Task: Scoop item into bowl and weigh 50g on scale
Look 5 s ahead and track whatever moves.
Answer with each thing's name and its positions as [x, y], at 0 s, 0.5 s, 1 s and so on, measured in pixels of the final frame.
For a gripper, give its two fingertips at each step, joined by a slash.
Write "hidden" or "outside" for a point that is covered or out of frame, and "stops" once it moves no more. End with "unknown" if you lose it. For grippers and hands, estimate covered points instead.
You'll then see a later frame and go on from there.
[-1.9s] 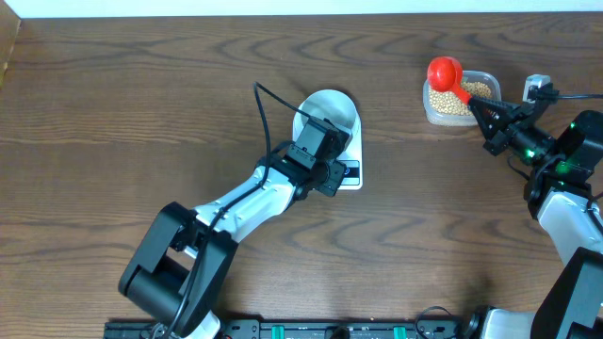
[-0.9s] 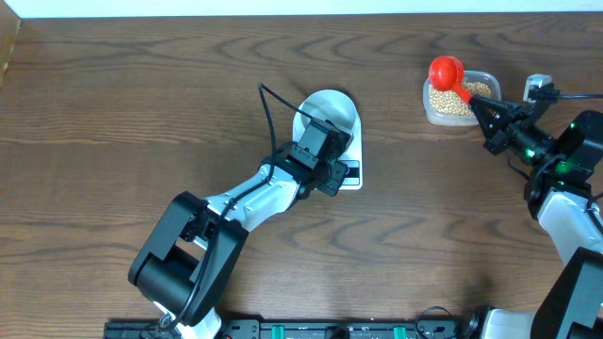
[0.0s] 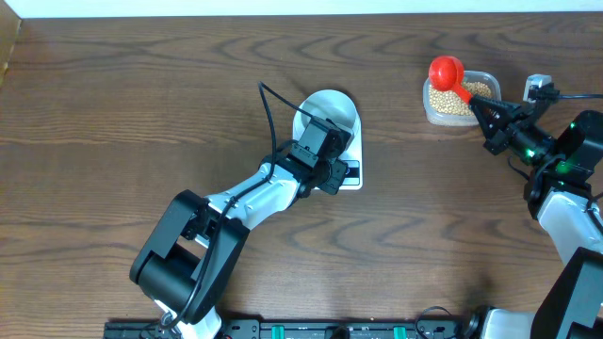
robot's left gripper: [337, 168]/[338, 168] [336, 170]/[337, 171] [335, 169]/[336, 170] [306, 170]/[330, 181] [264, 166]/[302, 186] [254, 159]/[285, 193] [263, 153]/[289, 191] [275, 166]/[291, 207] [275, 145]/[293, 186] [293, 150]/[311, 192] [295, 154]/[314, 195]

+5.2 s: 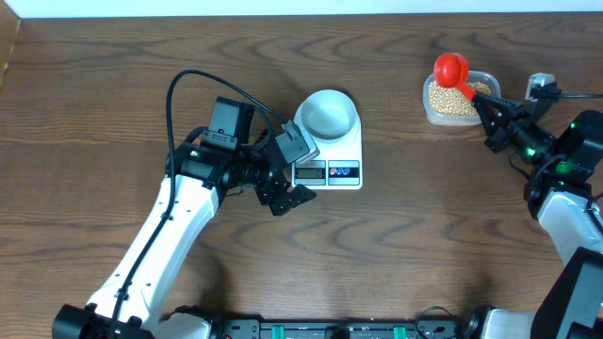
red scoop: [454, 75] [454, 75] [454, 75] [454, 75] [454, 75] [454, 75] [454, 75] [454, 76] [453, 79] [451, 79] [440, 80]
robot's left gripper: [294, 154]/[313, 195] [285, 153]/[306, 193] [273, 158]/[295, 195] [260, 145]/[280, 186] [262, 145]/[282, 187] [262, 145]/[282, 186] [260, 145]/[283, 184] [255, 146]/[278, 186] stops

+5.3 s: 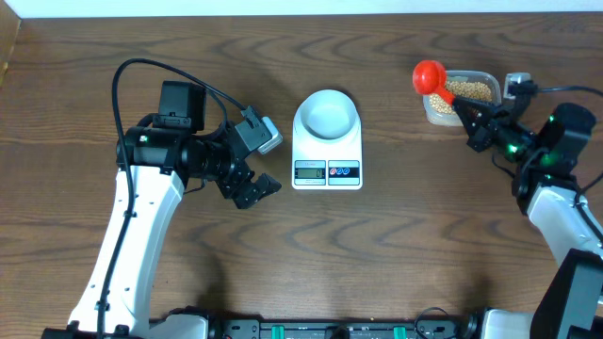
red scoop: [433, 81] [450, 81] [466, 83] [472, 90] [464, 95] [460, 98] [461, 99] stops
robot's right gripper: [454, 101]/[454, 101] [465, 88]/[465, 88] [474, 95]/[474, 95] [479, 104]/[479, 104] [472, 112]/[472, 112] [462, 112]/[462, 112] [471, 116]/[471, 116] [468, 120]/[468, 120] [467, 120]/[467, 120] [466, 120]/[466, 120] [473, 122]/[473, 122]

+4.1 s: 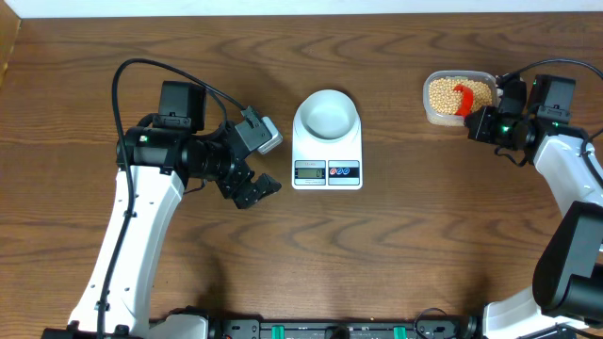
red scoop: [461, 100] [462, 101] [464, 103] [461, 100] [470, 99] [473, 98] [474, 97] [475, 95] [474, 92] [468, 87] [454, 80]
robot's right gripper: [467, 120]/[467, 120] [468, 121]/[468, 121] [473, 122]/[473, 122] [470, 119]/[470, 119] [483, 118]/[483, 118] [488, 117]/[488, 117] [490, 116]/[490, 116] [492, 116]/[492, 116] [490, 112]/[490, 112] [493, 105]/[493, 105] [481, 99]/[481, 99]

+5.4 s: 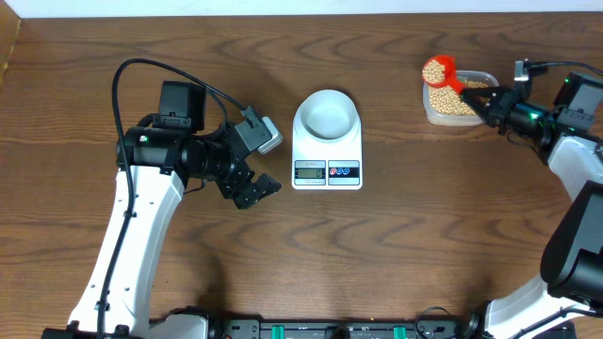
red scoop: [443, 74] [406, 74] [378, 78] [356, 84] [350, 89] [347, 93] [346, 97] stops
robot's right gripper: [460, 93]/[460, 93] [429, 89]/[429, 89] [391, 94]/[391, 94] [378, 99]/[378, 99] [373, 108]/[373, 108] [370, 112]/[370, 112] [371, 112]/[371, 112] [371, 115]/[371, 115] [365, 120]/[365, 120] [368, 117]/[368, 117] [369, 114]/[369, 114]

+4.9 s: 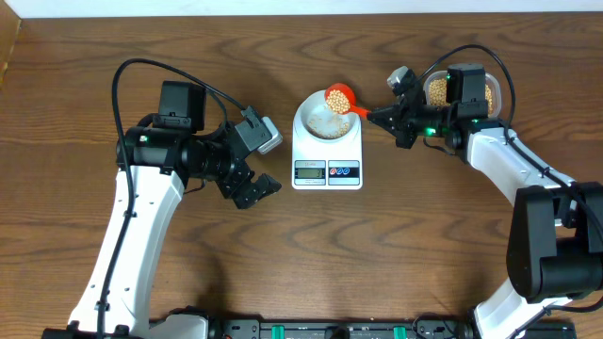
red scoop: [344, 102] [342, 100] [341, 99] [341, 98] [342, 96] [342, 96] [341, 97] [343, 95] [380, 65] hidden hidden
robot's right gripper: [369, 115]/[369, 115] [368, 114]/[368, 114] [368, 113]/[368, 113] [368, 112]/[368, 112] [369, 112]/[369, 112] [370, 109]/[370, 109] [368, 112]/[368, 112] [369, 110]/[369, 110] [392, 87]/[392, 87] [482, 103]/[482, 103] [483, 110]/[483, 110]

